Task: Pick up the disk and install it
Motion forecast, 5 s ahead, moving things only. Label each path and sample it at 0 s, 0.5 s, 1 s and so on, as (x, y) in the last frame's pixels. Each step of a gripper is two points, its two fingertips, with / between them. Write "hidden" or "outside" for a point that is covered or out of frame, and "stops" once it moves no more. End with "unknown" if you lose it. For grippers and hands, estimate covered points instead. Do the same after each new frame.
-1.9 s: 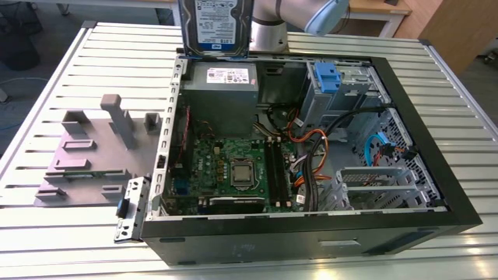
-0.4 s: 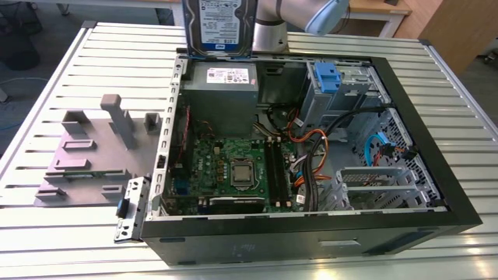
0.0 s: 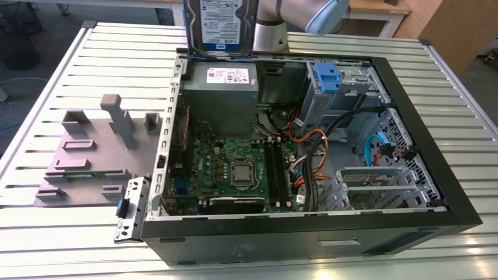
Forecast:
hard disk in blue caddy: (220, 25) (221, 25) (222, 25) (223, 25) (225, 25) (226, 25) (227, 25) (229, 25) stops
gripper: outside/(204, 8) outside/(205, 8) outside/(206, 8) outside/(207, 8) outside/(208, 8) outside/(210, 8) outside/(211, 8) outside/(212, 8) outside/(214, 8) stops

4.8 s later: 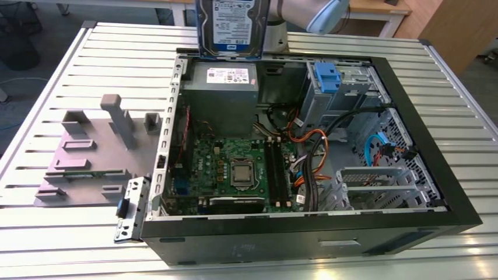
hard disk in blue caddy: (232, 25) (234, 25) (235, 25) (236, 25) (237, 25) (238, 25) (239, 25) (240, 25) stops
gripper: outside/(216, 8) outside/(217, 8) outside/(219, 8) outside/(220, 8) outside/(222, 8) outside/(223, 8) outside/(224, 8) outside/(225, 8) stops

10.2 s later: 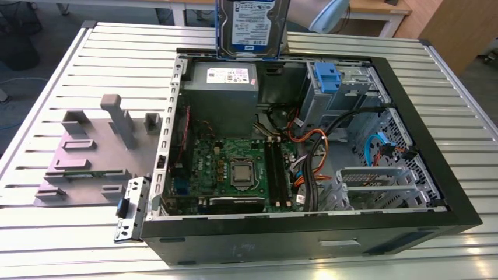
hard disk in blue caddy: (251, 25) (252, 25) (253, 25) (254, 25) (255, 25) (256, 25) (258, 25) (259, 25) stops
gripper: outside/(237, 8) outside/(238, 8) outside/(239, 8) outside/(240, 8) outside/(241, 8) outside/(242, 8) outside/(243, 8) outside/(244, 8) stops

